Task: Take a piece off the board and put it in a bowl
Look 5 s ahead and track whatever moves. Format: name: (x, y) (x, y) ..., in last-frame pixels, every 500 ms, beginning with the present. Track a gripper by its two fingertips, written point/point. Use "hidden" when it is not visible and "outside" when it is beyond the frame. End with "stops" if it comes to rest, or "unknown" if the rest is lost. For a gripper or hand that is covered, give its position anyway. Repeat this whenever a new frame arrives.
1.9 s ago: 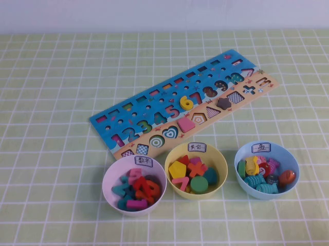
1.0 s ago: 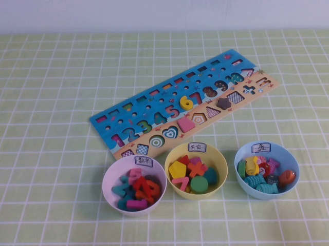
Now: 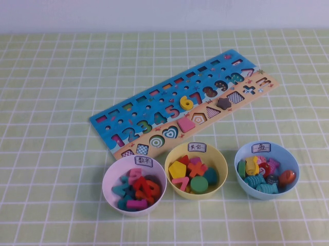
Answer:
robot's right gripper: outside outside (287, 108)/(287, 108) (233, 94)/(250, 83) (220, 104)/(237, 94) (217, 111)/(233, 102) (220, 109)/(229, 104) (220, 109)/(228, 104) (217, 94)/(223, 90) (216, 89)/(222, 86) (216, 105)/(228, 96)

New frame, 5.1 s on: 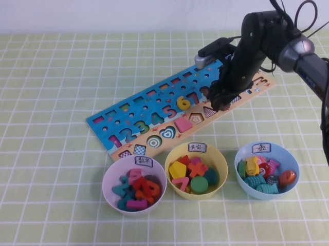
dark brown star piece: (222, 104) (222, 104) (212, 125) (202, 145) (194, 161) (196, 157) (199, 153) (202, 152) (207, 166) (212, 177) (212, 177)
robot's right gripper: (215, 107)/(228, 98) (217, 108)/(226, 102) (211, 90)/(220, 83) (197, 128)/(206, 117) (192, 174)/(201, 163) (187, 135)/(197, 123) (220, 143)/(230, 128) (194, 158)/(204, 146) (203, 113)/(206, 110) (272, 134)/(272, 134) outside

